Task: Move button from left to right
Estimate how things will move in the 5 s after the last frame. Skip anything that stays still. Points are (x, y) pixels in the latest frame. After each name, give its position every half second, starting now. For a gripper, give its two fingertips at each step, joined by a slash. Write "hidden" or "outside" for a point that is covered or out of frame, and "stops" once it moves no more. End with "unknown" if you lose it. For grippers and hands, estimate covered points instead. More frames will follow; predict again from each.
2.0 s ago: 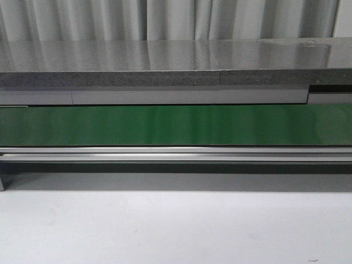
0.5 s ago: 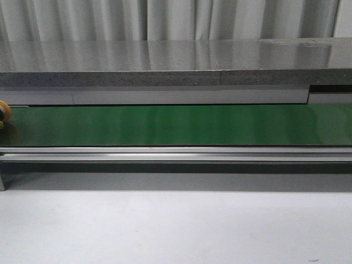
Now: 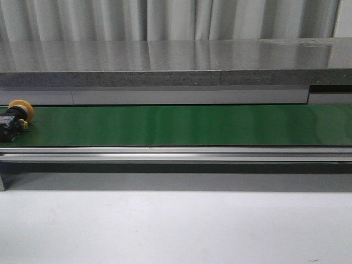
black push button with yellow cap: (10, 122) (35, 122) (60, 121) (86, 121) (113, 121) (140, 121) (167, 121) (193, 120) (221, 120) (249, 120) (278, 120)
robot's right gripper: outside outside outside outside outside outside outside outside outside (274, 79)/(320, 84) (257, 108)/(299, 111)

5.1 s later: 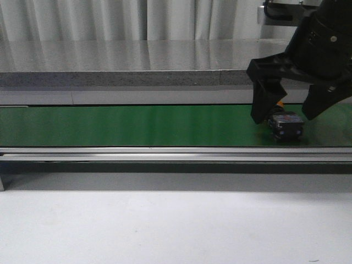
black push button with yellow cap: (284, 120) (306, 87) (338, 58) hidden hidden hidden hidden hidden hidden hidden hidden
robot's right gripper: (257, 115)/(299, 116) (269, 117)/(296, 118) (327, 65)/outside outside outside outside outside outside outside outside outside

